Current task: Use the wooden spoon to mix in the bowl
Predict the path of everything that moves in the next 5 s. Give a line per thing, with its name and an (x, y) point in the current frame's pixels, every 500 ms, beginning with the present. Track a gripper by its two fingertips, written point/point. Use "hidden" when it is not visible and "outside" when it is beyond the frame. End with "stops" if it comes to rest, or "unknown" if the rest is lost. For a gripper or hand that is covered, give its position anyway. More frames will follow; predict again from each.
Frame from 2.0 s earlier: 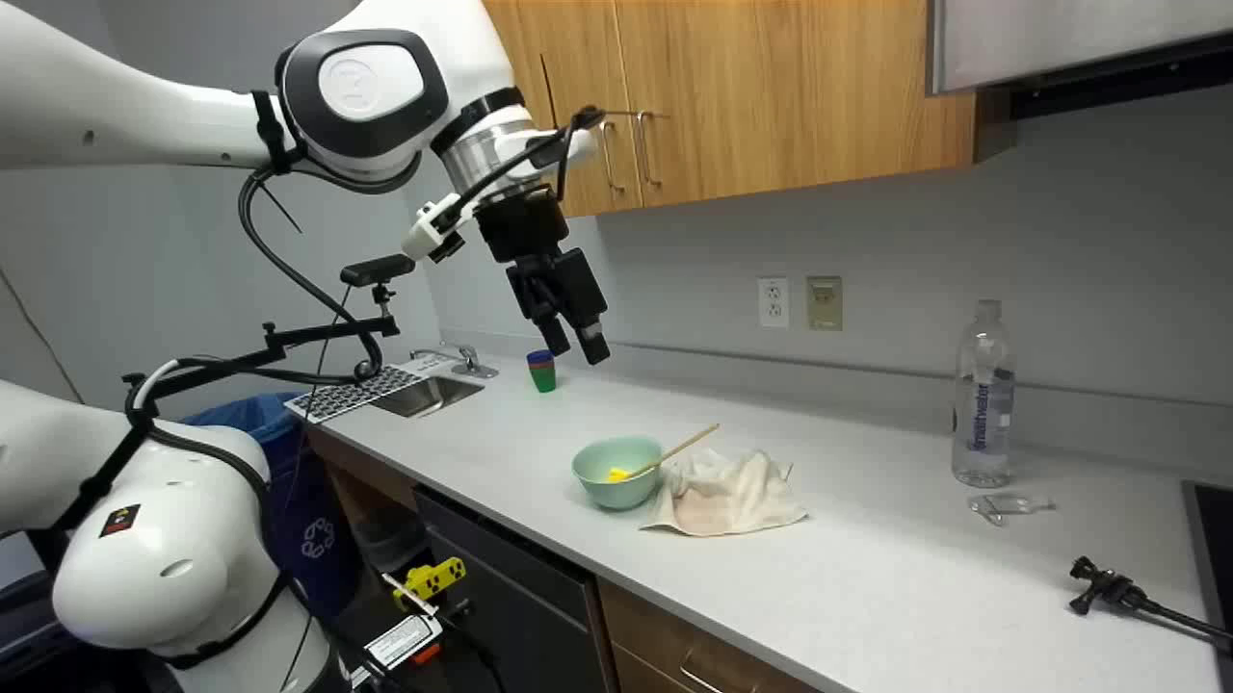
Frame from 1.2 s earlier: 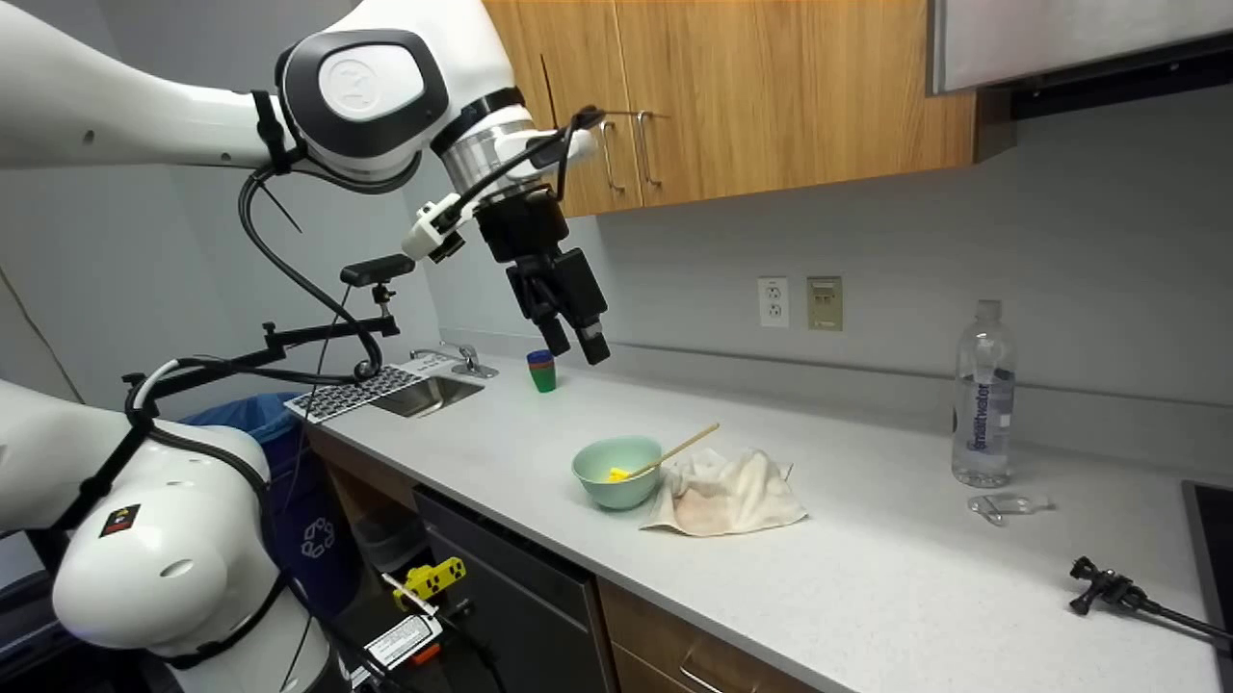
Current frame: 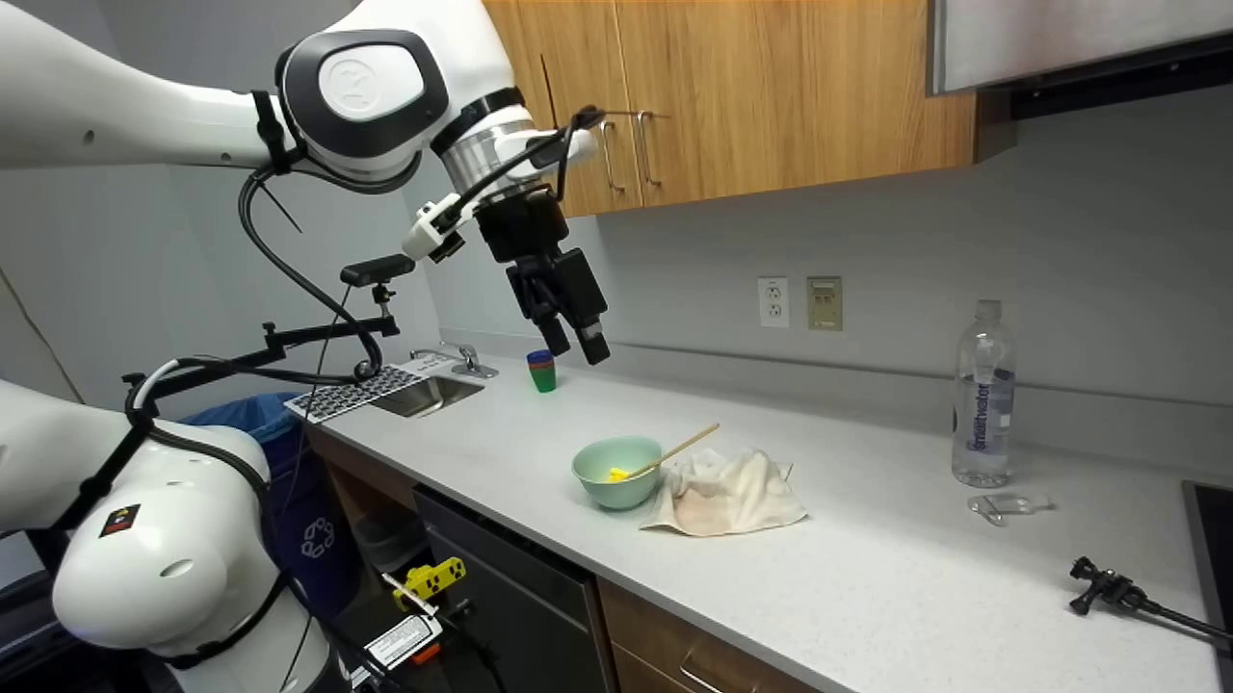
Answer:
gripper: (600, 359)/(565, 353) (600, 361)/(565, 354) (599, 364)/(564, 355) (599, 364)/(564, 355) (608, 342)/(569, 335) (628, 333)/(588, 325) (625, 340)/(586, 331) (613, 365)/(587, 350) (626, 380)/(614, 362) (639, 384)/(634, 364) (655, 417)/(665, 393)

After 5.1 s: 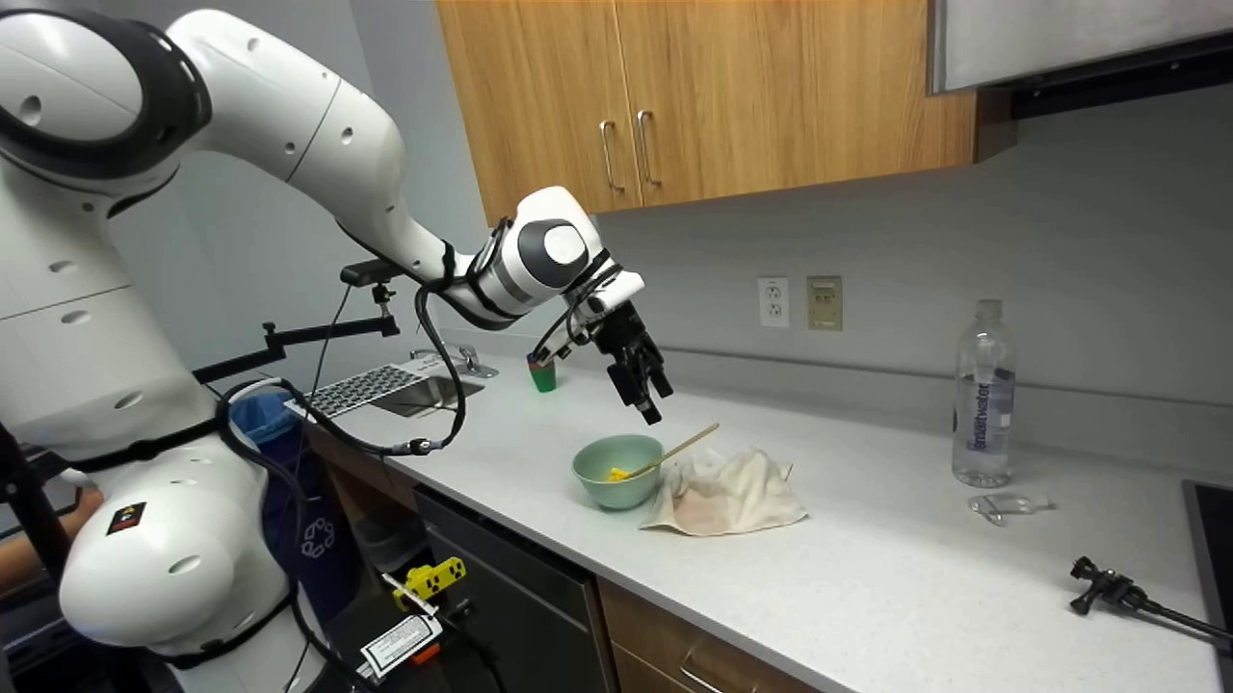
wooden spoon: (665, 456) (665, 456) (665, 456) (665, 456) (665, 456) (665, 457) (665, 458) (656, 449) (640, 433) (625, 417) (618, 424)
gripper: (657, 420)/(668, 396) (670, 432)/(682, 406) (674, 440)/(686, 416) (689, 442)/(699, 417) (700, 448)/(711, 422) (700, 452)/(711, 426) (704, 452)/(710, 436) (705, 441)/(707, 436) (690, 414)/(691, 408) (667, 368)/(667, 363) (646, 365)/(645, 361)

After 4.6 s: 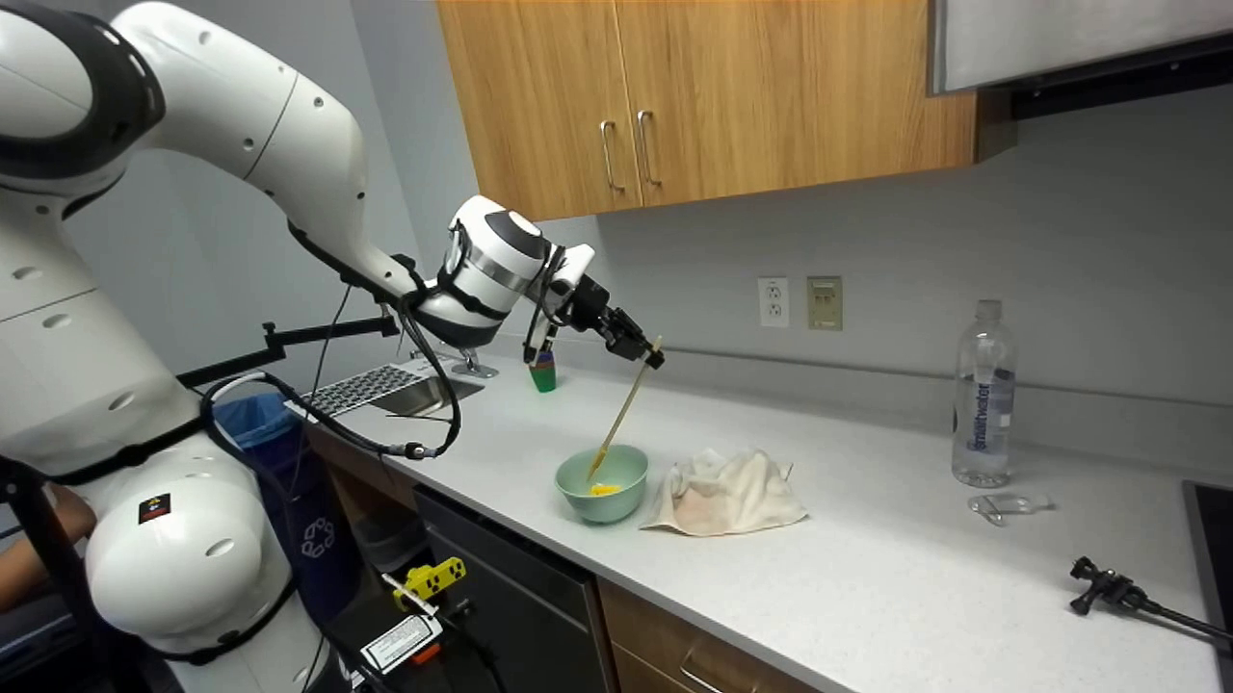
wooden spoon: (622, 414) (617, 426) (613, 439) (631, 432) (640, 421) (629, 429) (622, 429) (631, 437) (637, 428) (621, 420) (604, 424)
gripper: (660, 363)/(659, 359) (646, 368)/(645, 364) (647, 391)/(646, 387) (659, 387)/(657, 384) (667, 370)/(665, 366) (662, 374)/(660, 371) (657, 374)/(655, 370) (661, 390)/(660, 386) (668, 376)/(666, 373) (652, 352)/(650, 349) (632, 370)/(630, 367)

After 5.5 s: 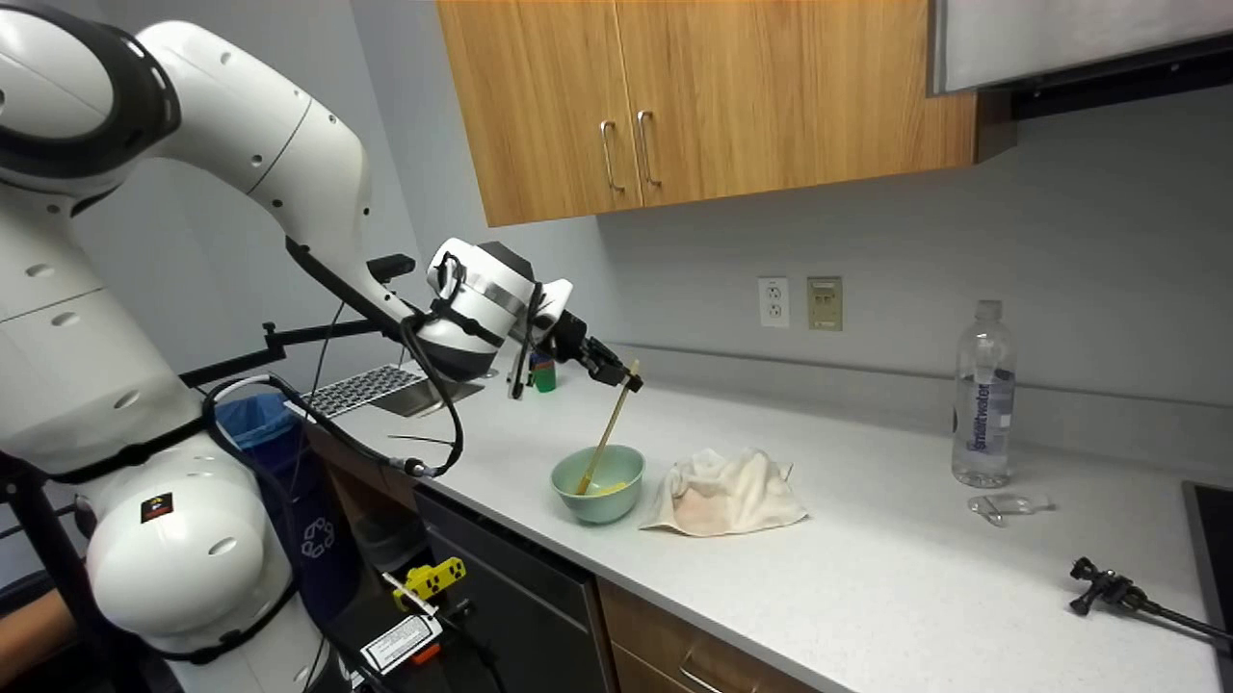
wooden spoon: (605, 435) (632, 431) (625, 429) (615, 426) (607, 426) (614, 439) (634, 437) (643, 428) (630, 431) (617, 434) (615, 437)
gripper: (638, 386)/(636, 382) (658, 382)/(656, 378) (675, 364)/(673, 360) (660, 355)/(658, 351) (639, 374)/(637, 370) (645, 392)/(644, 388) (664, 389)/(663, 385) (670, 374)/(669, 370) (657, 365)/(656, 362) (643, 376)/(642, 372) (644, 397)/(643, 393)

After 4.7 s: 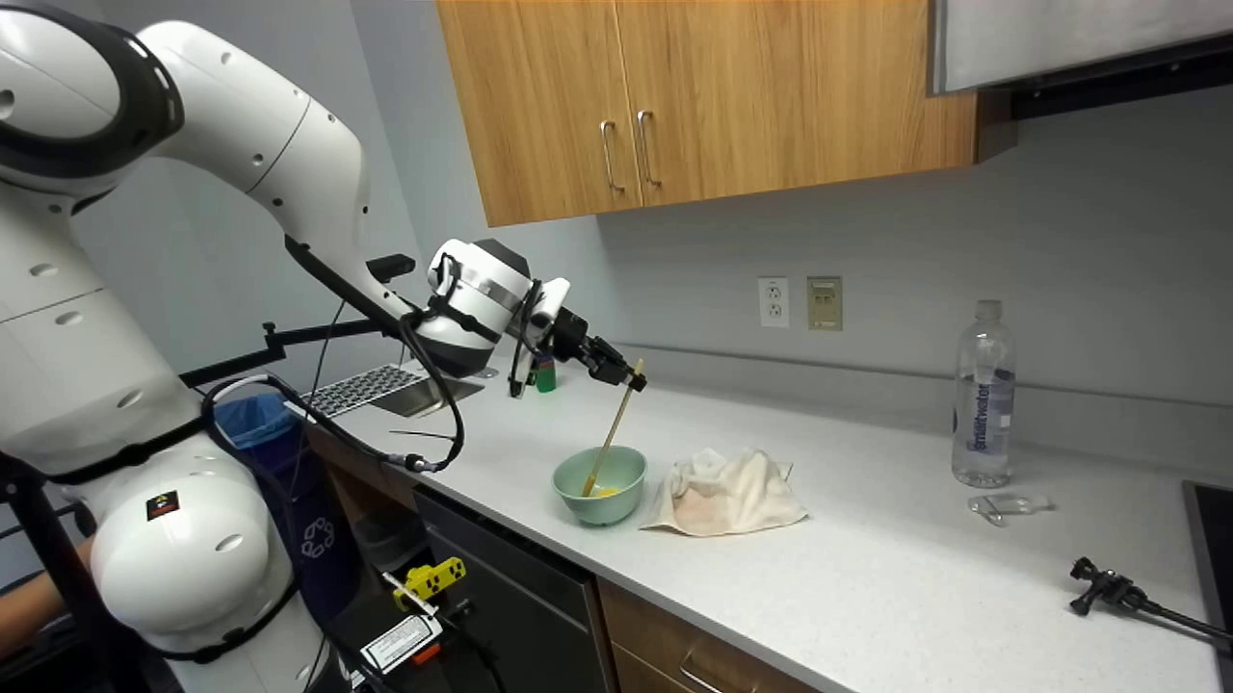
wooden spoon: (611, 435) (619, 438) (628, 441) (646, 428) (648, 414) (639, 390) (631, 413) (623, 435) (618, 453) (630, 447) (641, 433)
small yellow pieces: (603, 493) (605, 491) (607, 489) (624, 483) (626, 479) (612, 491) (607, 493) (602, 495) (598, 496) (607, 492) (615, 488)
gripper: (642, 385)/(641, 381) (647, 403)/(647, 399) (660, 395)/(659, 391) (673, 385)/(673, 380) (674, 367)/(674, 362) (665, 336)/(665, 331) (652, 360)/(651, 356) (650, 402)/(650, 398) (656, 413)/(657, 409) (667, 404)/(668, 399) (676, 395)/(676, 390)

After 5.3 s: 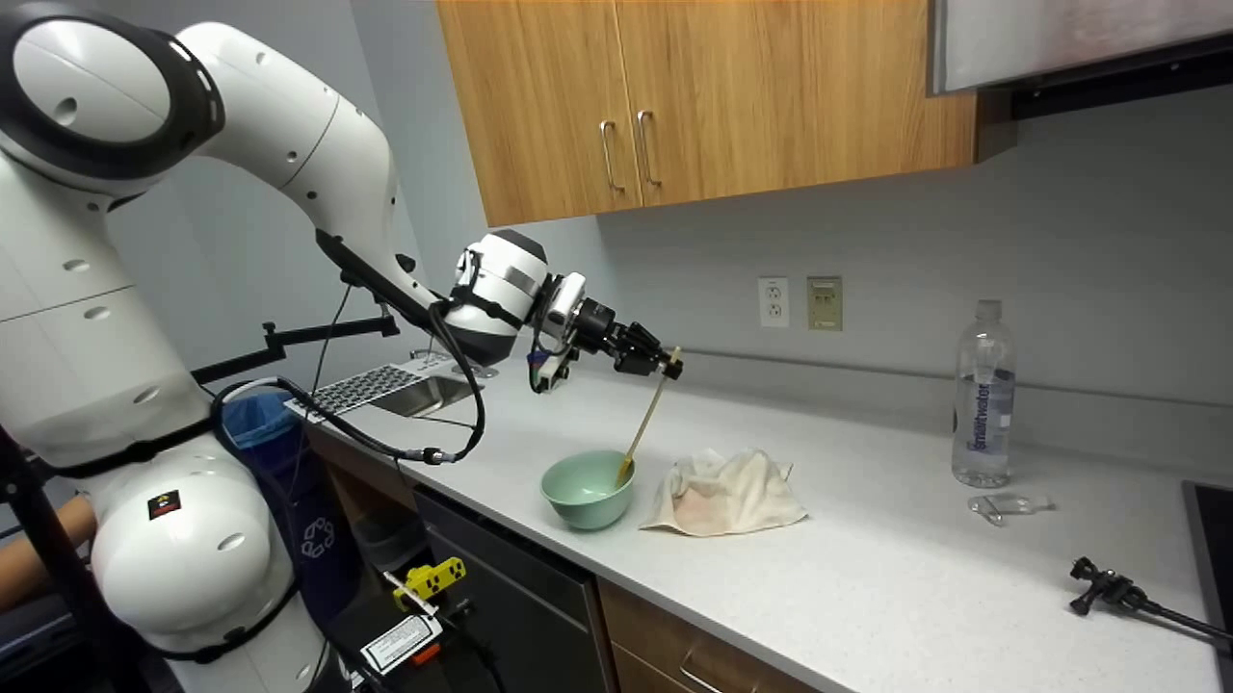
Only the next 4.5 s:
wooden spoon: (647, 418) (641, 382) (620, 356) (587, 365) (550, 408) (527, 437) (533, 449) (547, 466) (553, 479) (553, 479)
gripper: (678, 373)/(679, 368) (672, 333)/(672, 329) (651, 297)/(651, 293) (620, 319)/(620, 314) (588, 370)/(588, 365) (576, 406)/(575, 402) (580, 412)/(579, 408) (595, 417)/(592, 407) (601, 411)/(595, 394) (591, 381)/(581, 369)

